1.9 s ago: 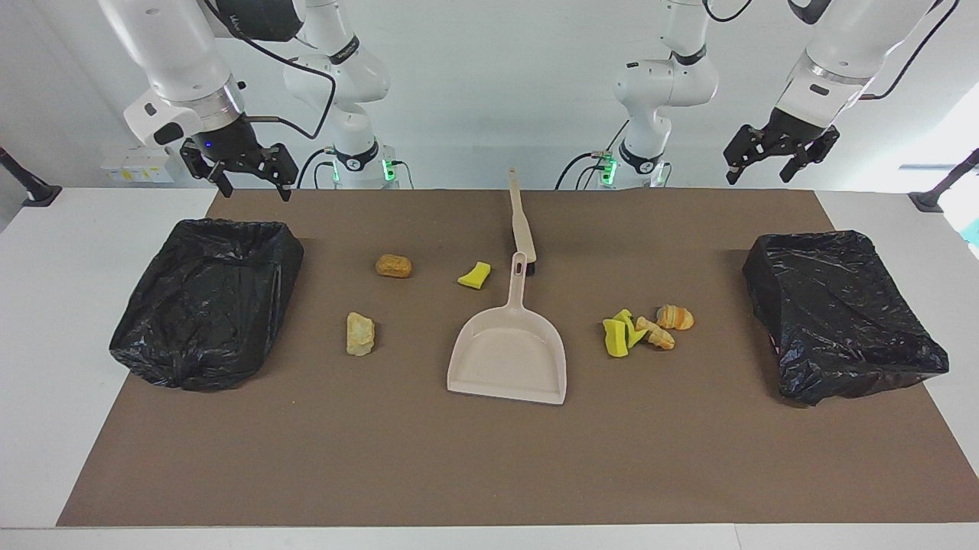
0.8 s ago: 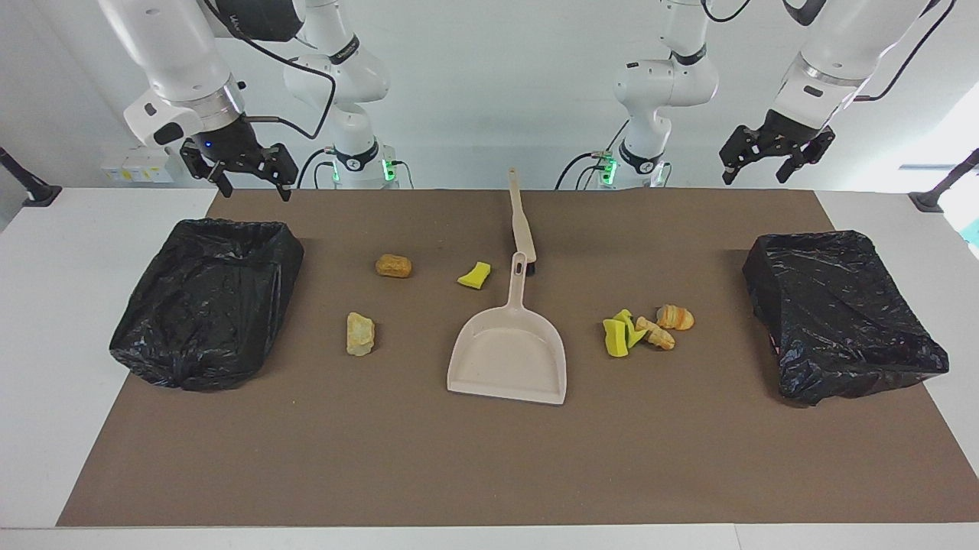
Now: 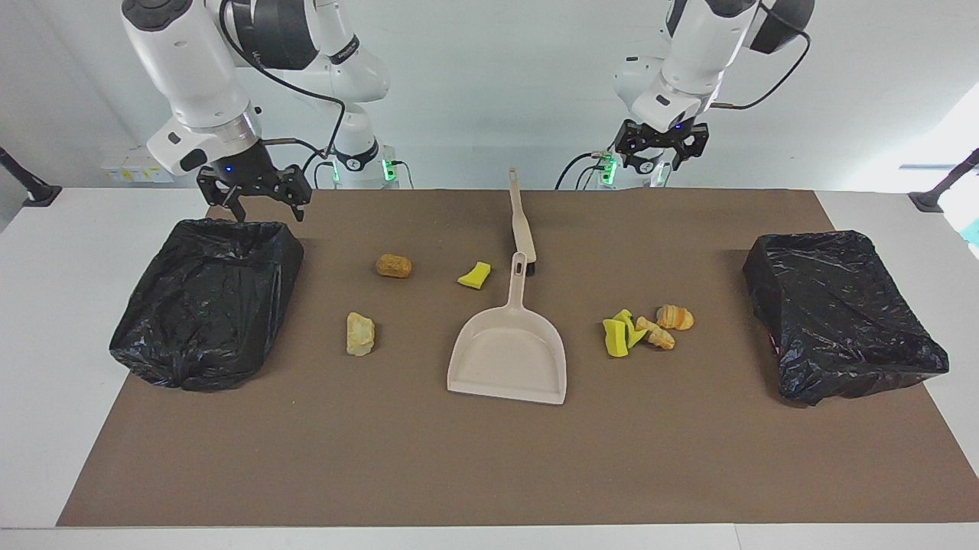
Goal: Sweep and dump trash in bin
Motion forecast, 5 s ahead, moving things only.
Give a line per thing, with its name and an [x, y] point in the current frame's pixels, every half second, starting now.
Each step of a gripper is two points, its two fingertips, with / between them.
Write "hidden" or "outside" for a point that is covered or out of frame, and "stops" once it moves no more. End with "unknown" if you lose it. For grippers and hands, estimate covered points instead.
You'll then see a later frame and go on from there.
beige hand brush: [522, 228] [522, 228] [522, 228] [522, 228] [522, 228] [521, 228] [525, 231] [553, 226] [619, 223] [691, 246] [732, 276]
robot's left gripper: [627, 165]/[673, 167] [553, 176]/[595, 173] [500, 186]/[537, 184] [494, 194]/[528, 193] [498, 197]/[528, 196] [504, 200]/[525, 199] [514, 206]/[524, 205] [548, 194]/[558, 194] [614, 177]/[625, 178] [691, 206]/[702, 207] [716, 238]/[727, 239]
robot's right gripper: [245, 219]/[299, 218] [288, 244]/[337, 239] [362, 276]/[408, 274] [419, 278]/[464, 280] [445, 277]/[489, 280] [448, 278]/[492, 280] [454, 279]/[499, 281] [456, 281]/[501, 283] [480, 280]/[524, 284] [505, 285]/[538, 287] [506, 290]/[522, 290]

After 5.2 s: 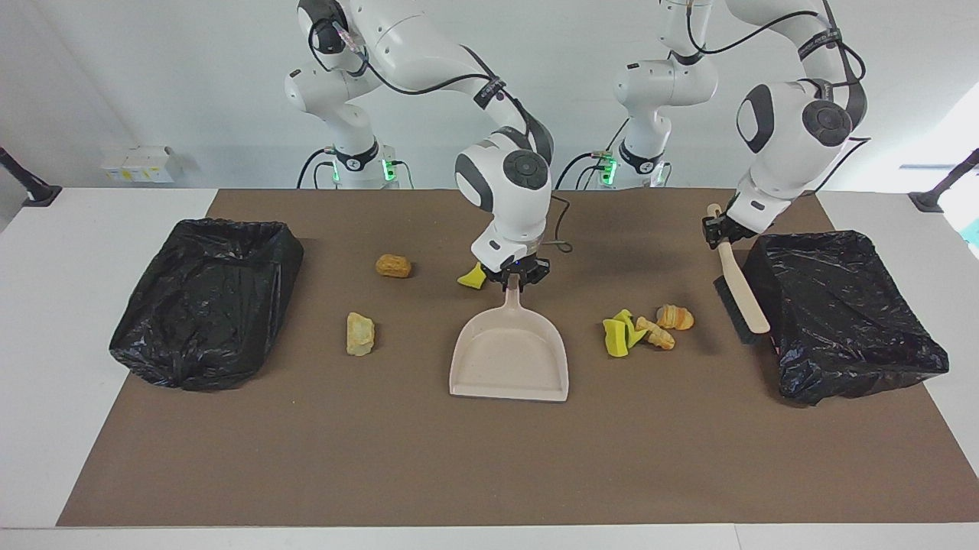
beige dustpan: [509, 344] [520, 342] [500, 342] [506, 326] [508, 322] [518, 322] stops
beige hand brush: [740, 286] [724, 295] [702, 293] [671, 299] [625, 304] [578, 294] [563, 281] [616, 277] [632, 282] [596, 277] [577, 274]
torn yellow-green sponge: [621, 333] [621, 333] [621, 333] [618, 333] [573, 333] [553, 329] [561, 330] [567, 326] [569, 324] [561, 323] [548, 323]
long golden pastry piece: [656, 333] [656, 333] [656, 333] [652, 335] [604, 342] [568, 327] [568, 331] [612, 345] [638, 357] stops
striped croissant piece: [675, 318] [675, 318] [675, 318] [651, 318] [607, 324] [580, 319] [590, 312] [596, 312] [596, 311] [582, 307] [554, 297]
robot's left gripper: [713, 249]/[724, 248] [693, 260]/[703, 258] [675, 260]/[685, 258] [648, 264]/[658, 263] [608, 271]/[619, 271] [564, 261]/[575, 262] [552, 245]/[562, 247] [608, 235]/[618, 235] [620, 253]/[629, 251] [570, 241]/[580, 241] [551, 243]/[561, 244]
robot's right gripper: [506, 290]/[520, 290] [488, 285]/[502, 282] [444, 297]/[455, 288] [444, 306]/[449, 294] [449, 318]/[451, 306] [461, 321]/[462, 308] [466, 320]/[467, 308] [462, 324]/[463, 311] [460, 326]/[460, 314] stops

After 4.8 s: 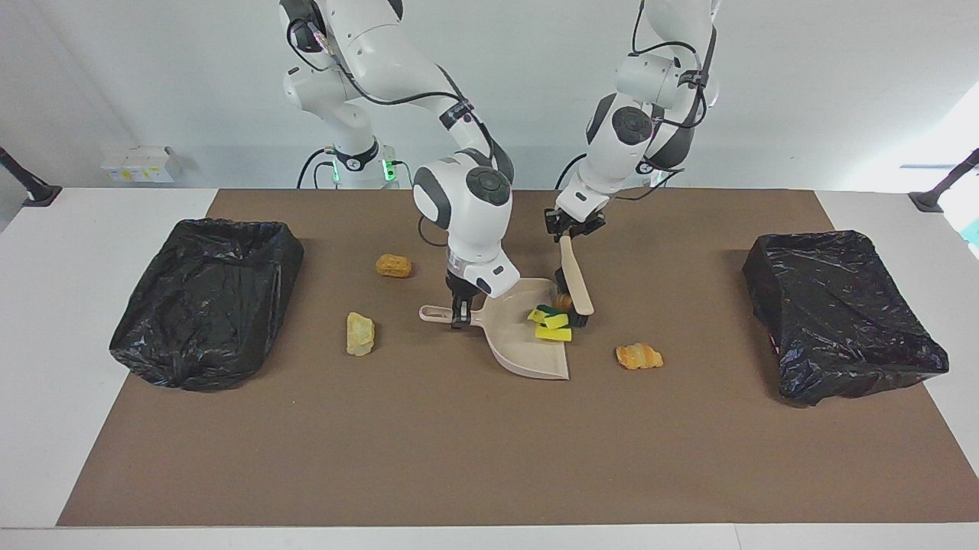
beige dustpan: [516, 325] [517, 319] [514, 315] [512, 312] [511, 312] [510, 313] [508, 316] [503, 318] [503, 322] [498, 324] [470, 326]
beige hand brush: [574, 272] [583, 277] [637, 292] [666, 319] [629, 329] [565, 301] [548, 281] [547, 256] [553, 252] [589, 254] [606, 246]
torn yellow-green sponge: [551, 322] [544, 324] [540, 324] [538, 322] [531, 319] [510, 314] [497, 313] [490, 316] [491, 320] [486, 323] [458, 323]
long golden pastry piece: [638, 357] [638, 357] [638, 357] [637, 357] [608, 350] [541, 328] [522, 319] [519, 320] [521, 323] [517, 326] [491, 328]
striped croissant piece: [564, 301] [538, 291] [534, 292] [536, 293] [532, 291] [530, 291] [520, 289] [516, 289] [518, 291] [515, 294] [489, 296]
robot's left gripper: [555, 242]/[565, 242] [546, 243]/[557, 243] [610, 254]/[620, 253] [655, 283]/[667, 282] [622, 292]/[633, 293] [549, 262]/[560, 264] [541, 241]/[551, 243] [553, 216]/[563, 219] [555, 214]/[566, 217] [594, 212]/[605, 214] [610, 208]/[621, 210]
robot's right gripper: [456, 328]/[456, 316] [458, 322]/[458, 310] [456, 319]/[455, 307] [453, 316]/[452, 304] [453, 316]/[452, 304] [453, 317]/[452, 305] [451, 319]/[450, 307] [441, 323]/[441, 310] [443, 326]/[443, 314] [440, 328]/[440, 316] [404, 334]/[405, 321]

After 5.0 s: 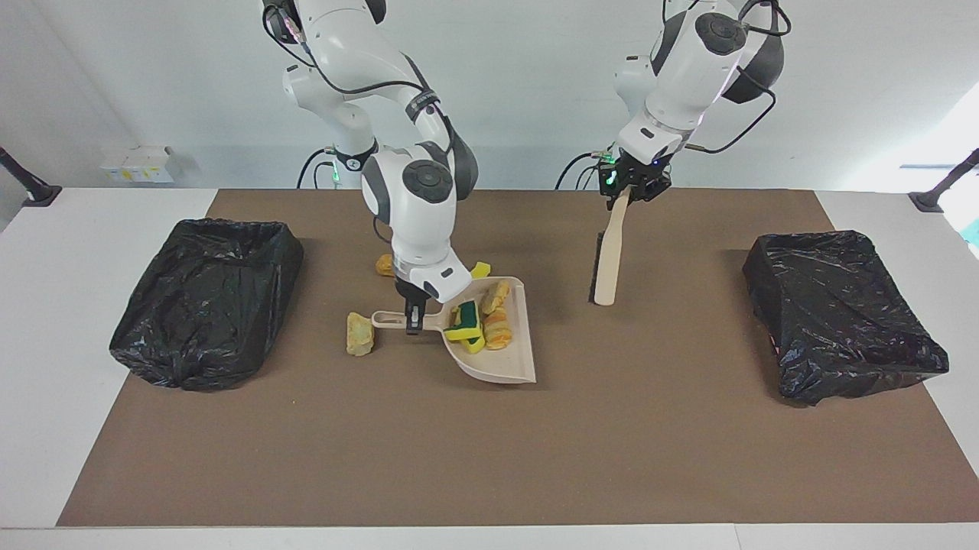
beige dustpan: [477, 327] [401, 321] [301, 321] [216, 316] [159, 290] [150, 281] [131, 269] [122, 260] [113, 256] [130, 250] [218, 265]
beige hand brush: [609, 246] [578, 251] [528, 258] [520, 254] stops
torn yellow-green sponge: [465, 324] [389, 318] [290, 316] [203, 312] [151, 284] [150, 277] [160, 270] [161, 264] [193, 280] [204, 284] [206, 283]
long golden pastry piece: [497, 328] [426, 321] [330, 319] [243, 316] [194, 295] [192, 296] [226, 308] stops
striped croissant piece: [496, 296] [426, 287] [336, 287] [252, 286] [204, 266] [215, 272] [231, 248] stops
robot's left gripper: [609, 208]/[621, 210] [575, 215]/[585, 216] [524, 225]/[534, 226] [511, 217]/[521, 217] [512, 224]/[521, 224] [510, 231]/[514, 230] [511, 233]/[522, 233] [500, 231]/[535, 228] [509, 232]/[546, 228] [583, 229]/[623, 223] [670, 218]/[712, 216]
robot's right gripper: [411, 333]/[412, 320] [327, 327]/[329, 313] [223, 323]/[228, 308] [126, 312]/[135, 298] [66, 277]/[73, 263] [62, 253]/[70, 240] [46, 235]/[52, 220] [39, 220]/[44, 206] [47, 220]/[51, 206] [43, 202]/[48, 188] [142, 236]/[148, 225]

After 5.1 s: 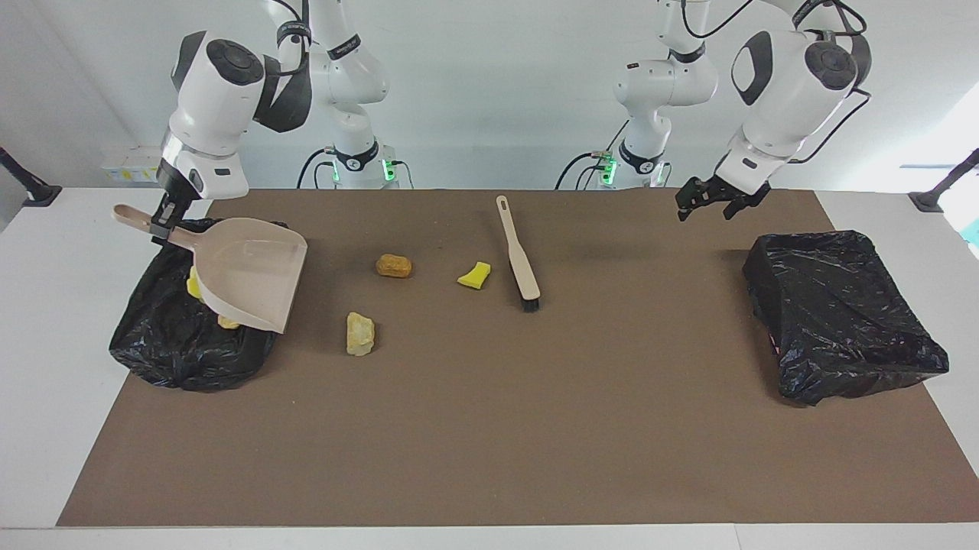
beige dustpan: [239, 269] [289, 304] [351, 345] [422, 354] [488, 361] [498, 373] [502, 383] stops
robot's left gripper: [683, 218]/[725, 216] [737, 189]/[785, 186] [750, 179]/[800, 176] stops
robot's right gripper: [156, 241]/[163, 230] [223, 263]/[237, 255] [317, 288]/[333, 283] [406, 295]/[421, 294] [484, 301]/[499, 300] [491, 310]/[506, 310] [491, 325]/[513, 324] [479, 321]/[523, 319] [470, 270]/[514, 264] [480, 233]/[519, 225] [489, 230]/[524, 221]

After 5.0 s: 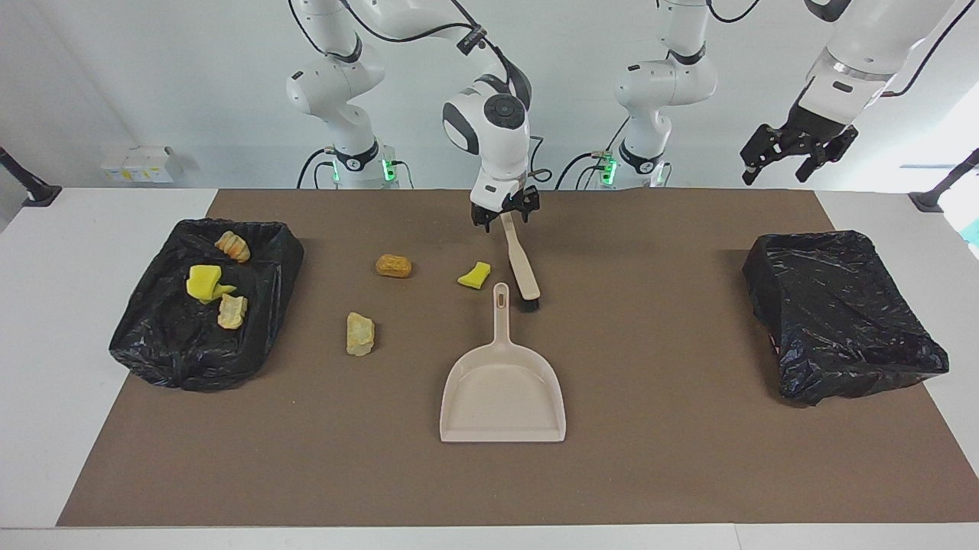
beige hand brush: [520, 260] [520, 260] [522, 259] [527, 256] [510, 248] [444, 246] [361, 274] [322, 312] [344, 306] [387, 287] [405, 277]
pale yellow bread chunk: [359, 333] [359, 333] [359, 333] [359, 333] [359, 333] [359, 333] [359, 333] [359, 333] [376, 323] [412, 299] [430, 289]
robot's left gripper: [750, 181]/[800, 178] [750, 181]/[800, 178] [748, 180]/[798, 177] [752, 186]/[802, 183] [711, 214]/[763, 216] [611, 232]/[659, 241] [521, 269]/[565, 276] [493, 305]/[536, 311] [478, 312]/[520, 317] [481, 311]/[512, 315] [506, 313]/[520, 314]
robot's right gripper: [489, 230]/[523, 221] [494, 230]/[518, 224] [501, 227]/[516, 222] [503, 226]/[513, 222] [493, 206]/[503, 203] [432, 197]/[444, 194] [358, 219]/[371, 219] [312, 265]/[325, 265] [304, 271]/[315, 265] [353, 256]/[362, 249] [361, 246]/[370, 239]

